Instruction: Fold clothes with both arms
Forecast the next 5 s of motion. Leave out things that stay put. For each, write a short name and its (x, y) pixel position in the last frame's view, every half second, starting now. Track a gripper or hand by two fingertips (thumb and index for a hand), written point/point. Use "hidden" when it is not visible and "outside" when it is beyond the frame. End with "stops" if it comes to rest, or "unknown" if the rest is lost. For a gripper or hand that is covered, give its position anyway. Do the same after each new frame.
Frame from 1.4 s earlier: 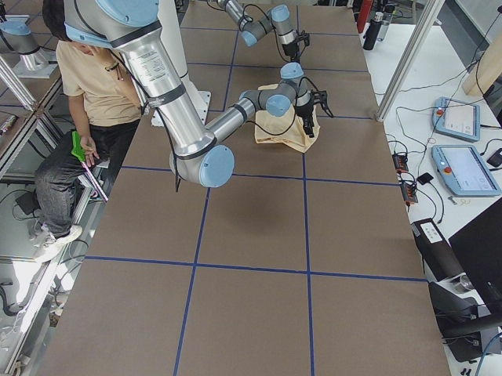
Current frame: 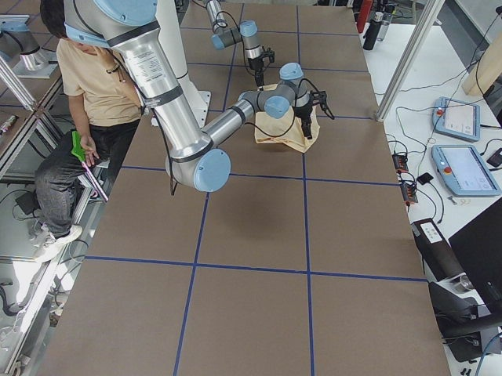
pale yellow shirt: (287, 119) (286, 118) (285, 116) (287, 114) (296, 108) (306, 101) (310, 98) stops
robot's left gripper: (262, 87)/(261, 93) (261, 91)/(261, 93) (263, 90)/(263, 90) (283, 78)/(283, 78) (313, 71)/(313, 71) (336, 75)/(336, 75) (338, 67)/(337, 73) (329, 57)/(326, 65) stops
robot's right gripper: (309, 124)/(310, 139) (309, 124)/(310, 139) (309, 125)/(309, 139) (308, 125)/(309, 139) (308, 125)/(309, 139) (308, 124)/(309, 139) (305, 117)/(305, 132) (303, 106)/(299, 119) (297, 108)/(294, 119) (297, 113)/(295, 122) (297, 114)/(295, 122)

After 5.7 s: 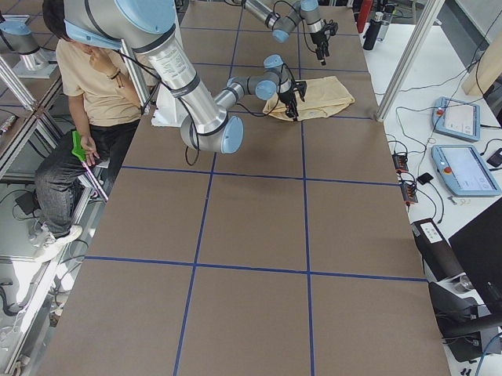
pale yellow shirt: (309, 99) (303, 103) (296, 110) (294, 111) stops
hand on the right: (91, 55)/(82, 47) (90, 54)/(80, 46) (87, 53)/(77, 45) (89, 54)/(79, 46) (90, 55)/(80, 47) (90, 55)/(81, 47) (90, 55)/(81, 47) (90, 56)/(80, 47) (89, 56)/(80, 48) (93, 105)/(91, 105) (96, 155)/(103, 164)
robot's right gripper: (296, 117)/(295, 121) (294, 119)/(294, 120) (274, 123)/(274, 124) (270, 122)/(269, 127) (280, 107)/(279, 120) (277, 112)/(276, 122) (273, 116)/(274, 125) (273, 125)/(276, 135) (273, 131)/(277, 141) (286, 111)/(287, 122) (295, 112)/(296, 123)

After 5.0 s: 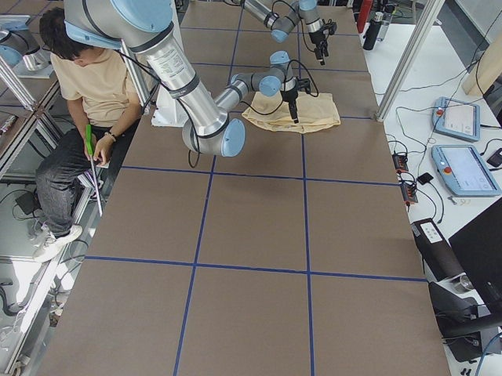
pale yellow shirt: (292, 112) (292, 113) (293, 118) (294, 123) stops
green-handled reacher tool: (94, 171) (91, 178) (85, 196) (73, 212) (59, 220) (45, 228) (40, 236) (46, 244) (44, 250) (40, 254) (44, 251)
hand on the left: (93, 151)/(89, 160) (88, 149)/(85, 159) (87, 151)/(83, 160) (83, 162)/(77, 170) (73, 177)/(66, 186) (62, 193)/(56, 201) (55, 201)/(50, 209) (52, 198)/(47, 206) (57, 197)/(53, 206) (63, 197)/(60, 206) (64, 197)/(60, 206)
hand on the right: (96, 155)/(103, 164) (89, 168)/(94, 178) (81, 174)/(87, 185) (78, 173)/(82, 184) (77, 168)/(79, 179) (77, 163)/(76, 174) (75, 164)/(73, 177) (72, 175)/(70, 188) (70, 180)/(68, 193) stops
robot's left gripper: (326, 58)/(322, 66) (326, 58)/(322, 66) (326, 58)/(322, 66) (326, 59)/(322, 67) (326, 59)/(322, 66) (312, 64)/(310, 68) (276, 76)/(276, 79) (261, 89)/(262, 93) (259, 95)/(260, 98) (258, 99)/(258, 101) (258, 99)/(258, 101)
robot's right gripper: (295, 112)/(296, 123) (295, 119)/(296, 129) (296, 128)/(298, 137) (301, 136)/(304, 146) (301, 138)/(304, 148) (293, 124)/(296, 137) (282, 116)/(281, 132) (278, 122)/(277, 139) stops

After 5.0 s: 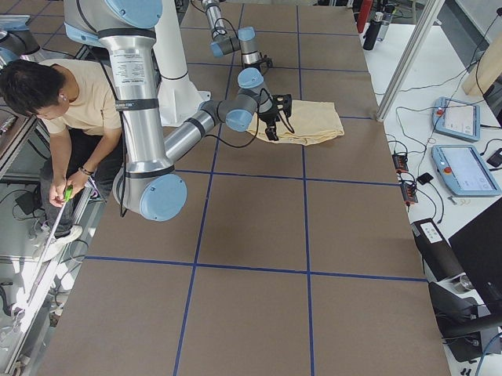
pale yellow shirt: (294, 123) (294, 121) (292, 118) (288, 114) stops
green-handled reacher tool: (44, 251) (46, 250) (46, 250) (42, 251) (46, 246) (64, 231) (82, 215) stops
hand on the left: (64, 197)/(60, 206) (65, 198)/(62, 206) (66, 198)/(64, 206) (68, 198)/(66, 205) (70, 198)/(69, 206) (75, 199)/(73, 207) (80, 200)/(76, 209) (81, 198)/(78, 208) stops
hand on the right: (69, 184)/(68, 197) (70, 184)/(69, 197) (71, 184)/(69, 196) (71, 183)/(69, 195) (72, 183)/(71, 194) (75, 183)/(76, 195) (77, 183)/(82, 195) stops
robot's left gripper: (258, 99)/(258, 101) (258, 98)/(258, 99) (255, 88)/(255, 88) (252, 84)/(252, 84) stops
robot's right gripper: (278, 122)/(277, 140) (276, 121)/(274, 138) (264, 115)/(260, 132) (253, 112)/(248, 128) (248, 111)/(241, 124) (250, 114)/(243, 124) (251, 117)/(245, 128) (251, 120)/(246, 129) (251, 121)/(247, 127) (251, 121)/(248, 125) (250, 123)/(250, 124)

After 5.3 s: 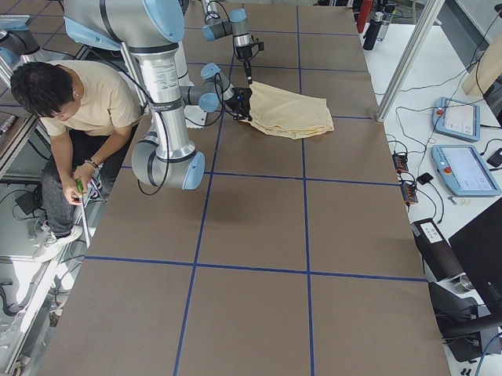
pale yellow shirt: (285, 111) (279, 109) (272, 108) (265, 106) (270, 108) (274, 110) stops
robot's left gripper: (250, 85)/(250, 85) (242, 79)/(242, 79) (227, 67)/(227, 67) (237, 65)/(237, 66) (257, 76)/(257, 76) (271, 78)/(271, 79) (282, 82)/(282, 82) (287, 78)/(287, 82) (293, 66)/(291, 73) stops
robot's right gripper: (251, 120)/(250, 120) (245, 110)/(245, 110) (232, 101)/(232, 101) (246, 101)/(246, 101) (265, 105)/(265, 106) (281, 110)/(281, 110) (291, 112)/(290, 113) (298, 103)/(294, 112) (286, 99)/(282, 111) (277, 109)/(276, 117) (284, 113)/(284, 113)

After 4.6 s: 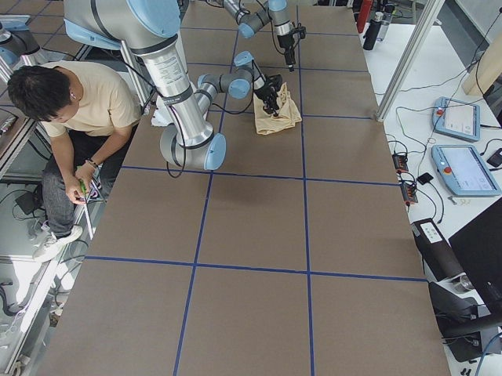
hand on the right: (78, 178)/(85, 192) (77, 178)/(84, 192) (76, 178)/(83, 192) (76, 179)/(83, 192) (78, 175)/(84, 187) (79, 171)/(84, 182) (81, 168)/(85, 178) (81, 168)/(86, 178) (81, 168)/(87, 178) (82, 169)/(90, 178) (82, 169)/(92, 177)
robot's left gripper: (294, 66)/(292, 73) (293, 66)/(291, 73) (293, 66)/(291, 73) (292, 63)/(290, 70) (291, 38)/(287, 46) outside/(291, 8) outside outside outside stops
robot's right gripper: (277, 109)/(276, 117) (286, 113)/(286, 113) (299, 117)/(299, 117) (307, 110)/(306, 117) (312, 115)/(312, 130) (305, 158)/(310, 176) (266, 221)/(271, 246) (235, 246)/(235, 274) (242, 236)/(243, 264) (243, 236)/(244, 264) (241, 241)/(242, 269)

